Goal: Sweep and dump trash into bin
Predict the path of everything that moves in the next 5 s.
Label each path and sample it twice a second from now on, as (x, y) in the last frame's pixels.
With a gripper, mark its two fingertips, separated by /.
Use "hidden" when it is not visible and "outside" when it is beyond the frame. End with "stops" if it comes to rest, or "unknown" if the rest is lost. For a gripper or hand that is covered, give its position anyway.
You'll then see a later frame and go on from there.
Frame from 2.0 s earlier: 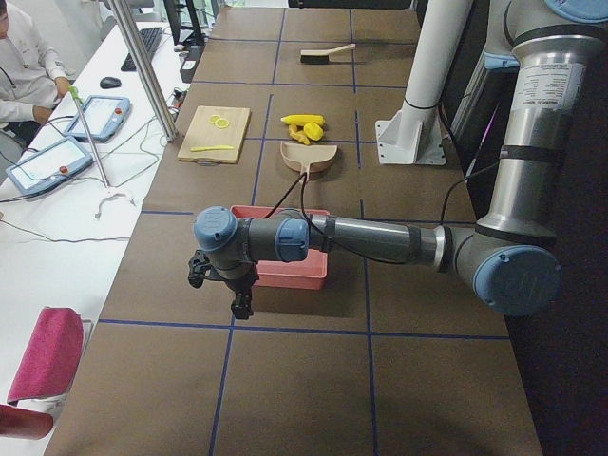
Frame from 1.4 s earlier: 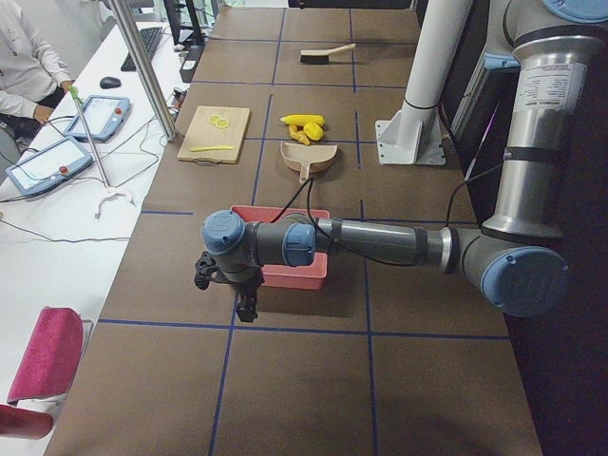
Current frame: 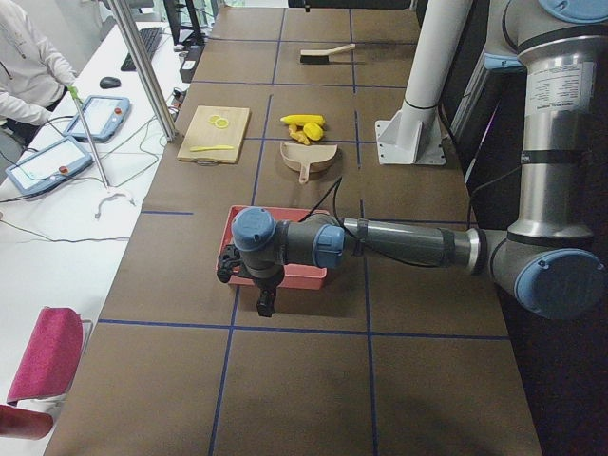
hand brush with black bristles: (322, 54) (322, 54) (322, 54) (322, 54) (322, 54) (322, 55) (321, 56) (316, 64) (312, 72) (312, 78) (312, 84)
robot's left gripper: (272, 310)/(279, 278) (261, 267)/(279, 242) (261, 209)/(281, 192) (265, 193)/(285, 178) (269, 190)/(288, 175) (270, 189)/(289, 174) (270, 187)/(289, 173) (272, 177)/(292, 165) (284, 169)/(307, 163) (287, 170)/(310, 168) (291, 172)/(313, 171)
robot's right gripper: (308, 11)/(306, 5) (315, 21)/(314, 14) (326, 36)/(325, 29) (332, 42)/(332, 35) (335, 51)/(336, 43) (337, 56)/(337, 48) (337, 55)/(337, 53) (334, 60)/(334, 58) (329, 72)/(328, 70) (329, 80)/(328, 77) (331, 85)/(330, 83)

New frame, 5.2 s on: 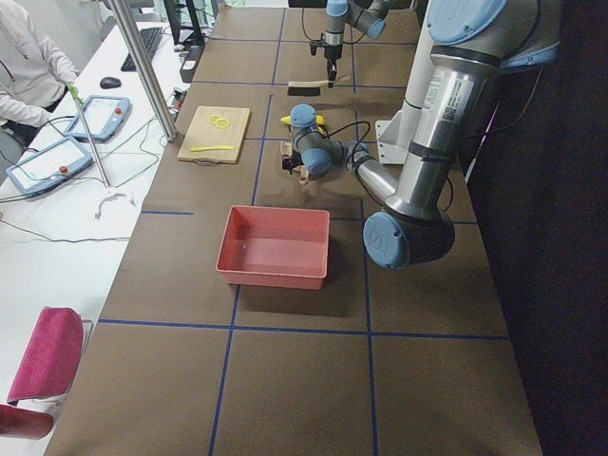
hand brush with black bristles: (312, 86) (313, 91) (315, 95) (317, 100) (317, 104) (317, 106) (315, 109) (313, 112) (311, 115) (309, 118) (307, 121)
beige dustpan: (308, 159) (305, 159) (303, 159) (301, 158) (302, 157) (304, 155) (305, 152) (306, 150) (307, 148) stops
robot's left gripper: (292, 173)/(314, 172) (295, 176)/(314, 174) (301, 177)/(309, 176) (299, 178)/(308, 177) (302, 179)/(310, 179) (304, 171)/(313, 171) (302, 174)/(310, 174) (302, 173)/(310, 173) (302, 167)/(310, 167) (302, 165)/(311, 165) (303, 161)/(311, 162)
robot's right gripper: (331, 86)/(331, 84) (334, 90)/(333, 87) (336, 94)/(336, 91) (336, 100)/(335, 97) (337, 103)/(336, 100) (337, 105)/(337, 102) (337, 105)/(336, 102) (337, 107)/(336, 104) (334, 114)/(333, 111) (331, 123)/(330, 120) (330, 128)/(330, 125)

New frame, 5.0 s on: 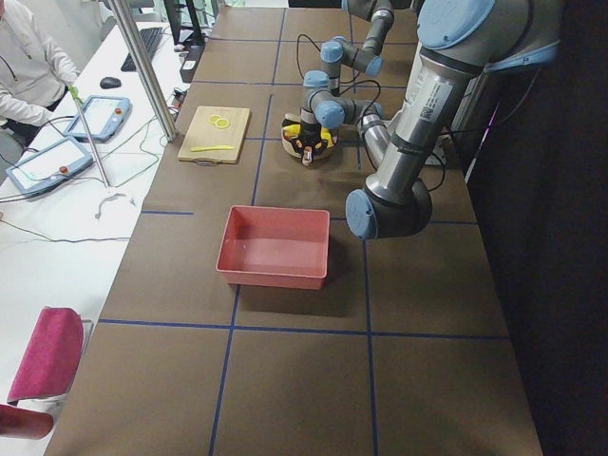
hand brush with black bristles: (307, 122) (307, 118) (306, 114) (306, 110) (304, 102) (302, 86) (299, 65) (300, 60) (301, 55) stops
beige dustpan: (309, 143) (308, 142) (306, 141) (305, 140) (302, 137) (296, 132) (286, 131) (267, 155) (249, 179) (233, 208) (230, 234)
yellow toy corn cob: (304, 129) (303, 129) (302, 128) (301, 127) (300, 125) (295, 121) (285, 119) (266, 141) (248, 163) (233, 191) (227, 207)
yellow oval toy food: (321, 136) hidden hidden hidden hidden hidden hidden hidden (263, 181) (255, 203) (255, 229)
toy ginger root: (298, 141) (297, 139) (296, 138) (296, 136) (294, 134) (289, 131) (280, 130) (262, 155) (244, 179) (229, 209) (232, 236)
robot's left gripper: (303, 161)/(311, 162) (303, 159)/(311, 160) (303, 158)/(311, 159) (303, 157)/(311, 158) (303, 155)/(311, 155) (305, 152)/(313, 151) (296, 150)/(304, 148) (280, 163)/(289, 161) (268, 198)/(277, 194) (256, 246)/(267, 242) (234, 269)/(247, 269)
robot's right gripper: (331, 128)/(330, 125) (331, 131)/(331, 128) (330, 128)/(329, 125) (331, 116)/(331, 114) (332, 110)/(331, 108) (323, 88)/(323, 86) (320, 69)/(320, 67) (321, 59)/(321, 56) stops

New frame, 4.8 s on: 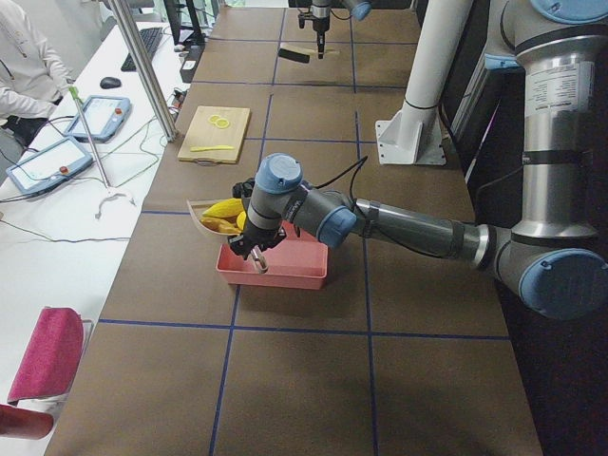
beige dustpan: (226, 225) (234, 244) (240, 244) (243, 207) (247, 169) (260, 139) (286, 143) (303, 151) (302, 154) stops
yellow toy corn cob: (227, 207) hidden hidden hidden hidden (292, 232) stops
yellow oval toy food: (249, 220) (261, 239) (272, 251) (280, 250) (287, 249) (293, 249) stops
toy ginger root: (221, 226) (243, 247) (258, 261) stops
robot's left gripper: (246, 257)/(258, 255) (227, 275)/(239, 279) (214, 269)/(225, 276) (215, 257)/(226, 264) (224, 210)/(236, 213) (258, 167)/(267, 168) (291, 165)/(299, 165) (303, 169)/(311, 168) (299, 168)/(307, 169) (295, 171)/(304, 172) (283, 164)/(304, 167)

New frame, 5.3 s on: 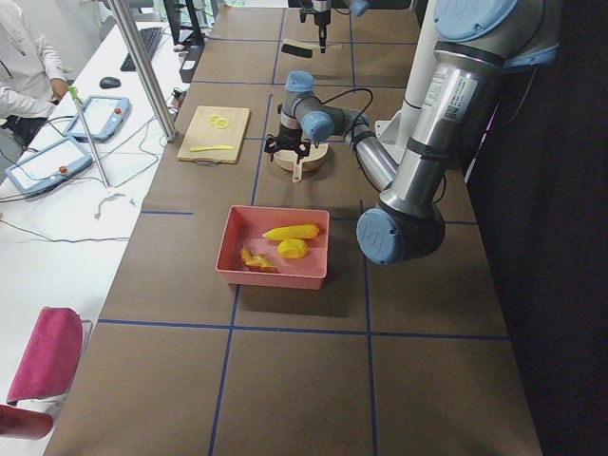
robot's left gripper: (273, 161)/(297, 163) (255, 179)/(280, 177) (252, 189)/(276, 186) (252, 188)/(277, 185) (251, 189)/(277, 186) (249, 193)/(275, 189) (230, 243)/(255, 227) (225, 293)/(240, 264) (236, 308)/(244, 276) (241, 315)/(249, 282) (240, 314)/(248, 281)
robot's right gripper: (323, 52)/(323, 50) (333, 41)/(333, 38) (332, 43)/(332, 41) (328, 48)/(328, 46) (325, 51)/(325, 48) (321, 39)/(321, 32) (316, 18)/(317, 12) (315, 7)/outside stops

